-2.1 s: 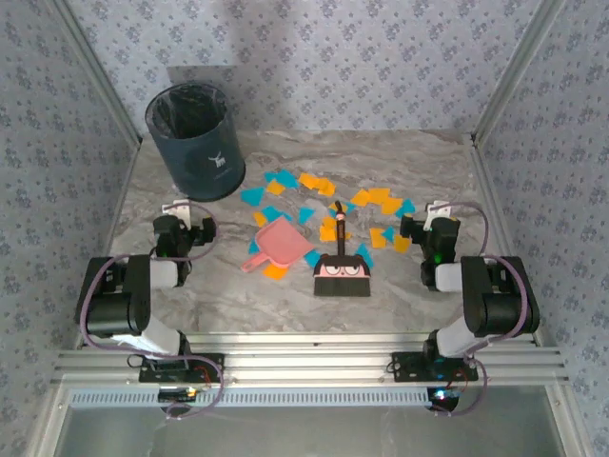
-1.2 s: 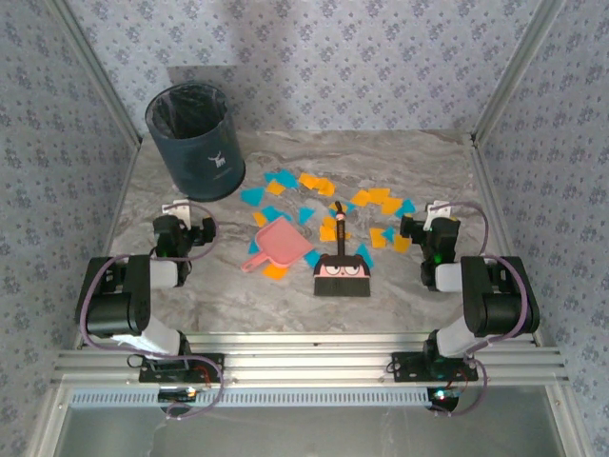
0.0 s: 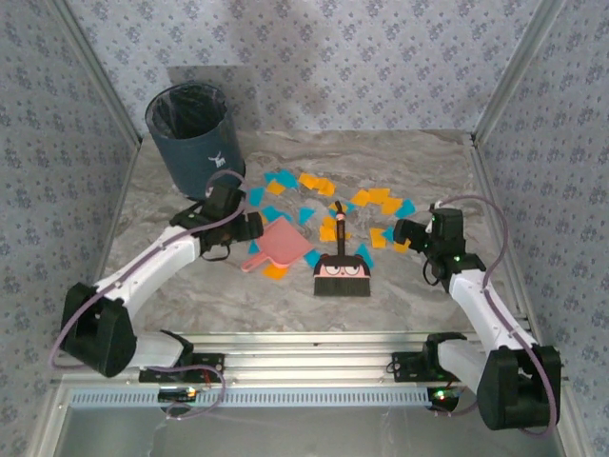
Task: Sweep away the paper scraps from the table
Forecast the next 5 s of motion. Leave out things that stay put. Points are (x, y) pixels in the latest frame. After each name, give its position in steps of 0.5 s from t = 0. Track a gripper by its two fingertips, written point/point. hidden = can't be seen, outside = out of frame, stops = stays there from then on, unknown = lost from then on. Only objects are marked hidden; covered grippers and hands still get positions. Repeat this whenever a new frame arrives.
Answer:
brown cartoon hand brush: (342, 265) (342, 265) (342, 265) (342, 265) (342, 265) (342, 265) (340, 264) (337, 260) (339, 251) (345, 249) (350, 249)
robot's left gripper: (224, 232)/(254, 226) (282, 230)/(301, 231) (325, 233)/(338, 235) (333, 241)/(345, 242) (336, 244)/(347, 245) (337, 247)/(348, 248) (337, 247)/(345, 248) (337, 243)/(343, 244) (346, 229)/(351, 232) (353, 234)/(358, 239) (360, 232)/(364, 238)
robot's right gripper: (402, 226)/(434, 236) (397, 235)/(429, 245) (399, 236)/(431, 246) (400, 239)/(431, 249) (400, 239)/(431, 250) (400, 240)/(431, 250) (400, 240)/(431, 250) (399, 240)/(430, 251) (389, 238)/(418, 248) (386, 220)/(403, 228) (379, 216)/(388, 223)

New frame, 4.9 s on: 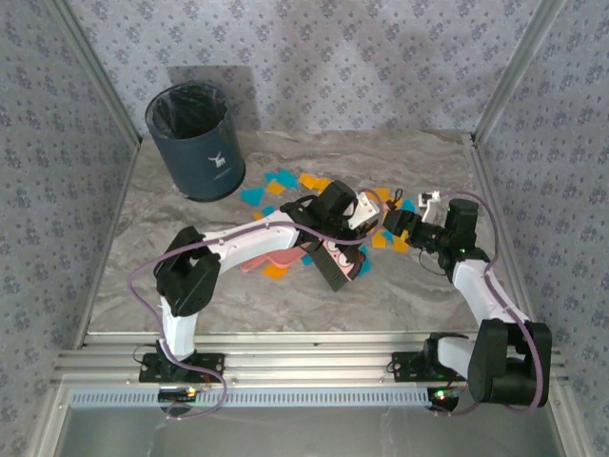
brown cartoon hand brush: (350, 248) (350, 250) (349, 251) (348, 252) (355, 249) (370, 237) (377, 238) (382, 240) stops
robot's left gripper: (360, 231)/(364, 237) (360, 234)/(364, 240) (360, 234)/(364, 240) (358, 235)/(362, 241) (355, 227)/(365, 243) (314, 208)/(331, 223) (251, 228)/(273, 238) (235, 245)/(255, 258) (241, 253)/(260, 270) (248, 255)/(264, 270) (252, 258)/(262, 268)
robot's right gripper: (380, 217)/(389, 224) (373, 214)/(380, 218) (362, 217)/(368, 221) (359, 219)/(363, 222) (368, 212)/(371, 214) (386, 206)/(390, 209) (395, 208)/(400, 210) (400, 210)/(405, 213) stops

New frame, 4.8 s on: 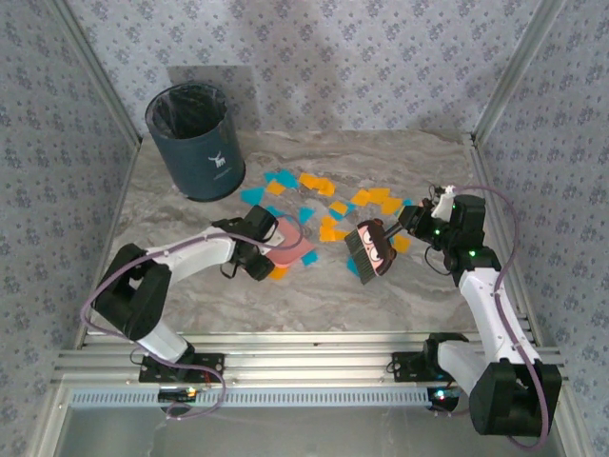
pink dustpan: (282, 244) (292, 241) (302, 239) (311, 244) (319, 255) (318, 255) (318, 255) (318, 255) (318, 255) (316, 253) (311, 255)
robot's left gripper: (250, 256)/(264, 269) (254, 258)/(259, 264) (264, 253)/(268, 259) (287, 259)/(290, 266) (290, 256)/(295, 269) (289, 258)/(294, 269) (287, 259)/(292, 270) (287, 262)/(291, 272) (289, 265)/(292, 271) (286, 263)/(289, 270) (275, 261)/(277, 269)

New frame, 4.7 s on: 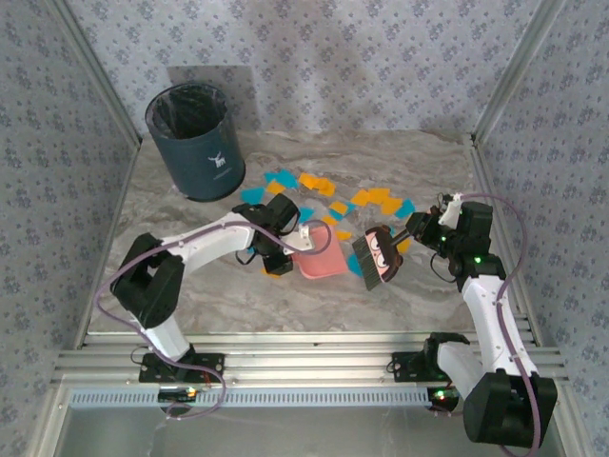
brown cartoon hand brush: (389, 248) (390, 244) (391, 241) (392, 238) (405, 233) (418, 228) (422, 229) (425, 233) (413, 236) (398, 240) (386, 243)
pink dustpan: (315, 252) (309, 256) (303, 261) (297, 265) (298, 267) (299, 270) (309, 274) (321, 278) (327, 278) stops
orange paper scrap: hidden hidden hidden hidden hidden (380, 239) (380, 239) (380, 239) (377, 239) (367, 242) (355, 248)
orange paper scrap: (402, 244) (402, 244) (402, 244) (402, 244) (402, 244) (402, 244) (402, 244) (402, 244) (396, 244) (382, 248) (369, 255)
blue paper scrap: (360, 262) (363, 262) (365, 262) (368, 262) (370, 262) (372, 263) (372, 263) (372, 263) (372, 263) (372, 267) (371, 273)
blue paper scrap: (388, 234) hidden hidden hidden hidden (390, 234) (390, 234) (390, 234) (387, 234) (376, 236) (363, 241)
robot's left gripper: (284, 262)/(286, 269) (266, 261)/(269, 269) (259, 270)/(262, 278) (263, 271)/(265, 279) (262, 272)/(265, 280) (264, 274)/(267, 282) (280, 280)/(281, 288) (291, 282)/(294, 290) (295, 282)/(298, 289) stops
robot's right gripper: (408, 219)/(413, 222) (400, 212)/(405, 215) (394, 209)/(399, 212) (408, 210)/(414, 213) (403, 206)/(410, 208) (426, 201)/(434, 203) (443, 196)/(452, 197) (419, 202)/(428, 201) (400, 206)/(408, 204) (388, 215)/(395, 212) (378, 219)/(386, 217)

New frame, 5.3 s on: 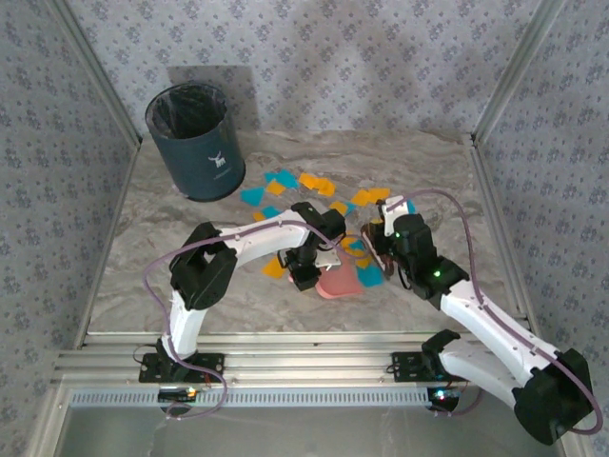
brown cartoon hand brush: (379, 244) (379, 246) (388, 247) (400, 248) (392, 248) (379, 248) (367, 248) (364, 247) stops
orange paper scrap: (363, 260) (357, 268) (354, 272) (354, 272) (352, 272) (346, 273) (341, 273) stops
blue paper scrap: (369, 275) (362, 276) (358, 277) (358, 277) (356, 277) (350, 277) (345, 276) stops
blue paper scrap: (358, 245) (353, 251) (350, 254) (350, 254) (349, 255) (346, 257) (342, 259) stops
robot's right gripper: (374, 222)/(382, 220) (370, 228)/(377, 226) (388, 220)/(396, 220) (400, 222)/(409, 222) (387, 219)/(395, 219) (374, 220)/(382, 220) (373, 223)/(380, 224) (377, 222)/(384, 222) (376, 216)/(384, 216) (362, 218)/(370, 217) (361, 221)/(368, 220)

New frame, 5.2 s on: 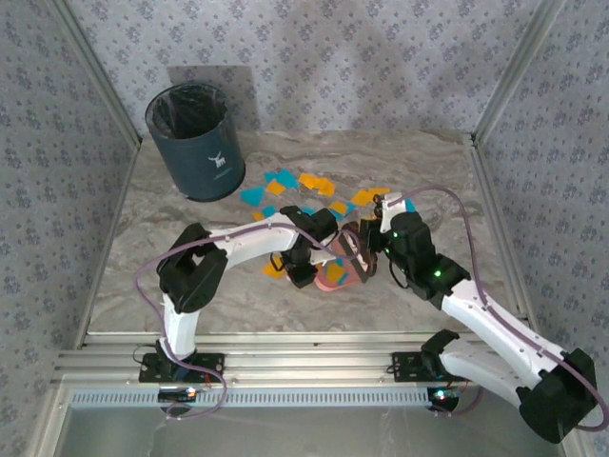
brown cartoon hand brush: (363, 245) (376, 243) (381, 244) (386, 245) (387, 245) (386, 246) stops
pink dustpan: (328, 266) (324, 256) (308, 218) (291, 181) (261, 147) (228, 113) (215, 102) (206, 96) (202, 95) (204, 97) (205, 101)
orange paper scrap: hidden (330, 240) (312, 205) (294, 170) (262, 137) (228, 105) (212, 96) (202, 94) (197, 94) (203, 97) (205, 99)
orange paper scrap: (335, 272) (334, 263) (315, 226) (295, 190) (266, 155) (236, 119) (224, 114) (218, 117) (216, 117) (218, 119) (220, 121)
blue paper scrap: (339, 275) (337, 265) (318, 228) (300, 192) (271, 155) (240, 118) hidden hidden hidden hidden hidden
blue paper scrap: (337, 262) (336, 248) (317, 212) (298, 176) (268, 141) (235, 108) (220, 98) (209, 95) (204, 95) hidden hidden
robot's left gripper: (297, 276)/(301, 283) (293, 269)/(297, 276) (287, 248)/(293, 254) (270, 208)/(277, 212) (245, 169)/(253, 172) (225, 147)/(233, 146) (216, 139)/(222, 134) (213, 123)/(217, 117) (220, 119)/(222, 112) (224, 120)/(225, 112) (227, 120)/(226, 112)
robot's right gripper: (364, 219)/(371, 217) (379, 218)/(387, 217) (390, 219)/(398, 219) (391, 219)/(399, 219) (391, 220)/(399, 220) (390, 220)/(398, 221) stops

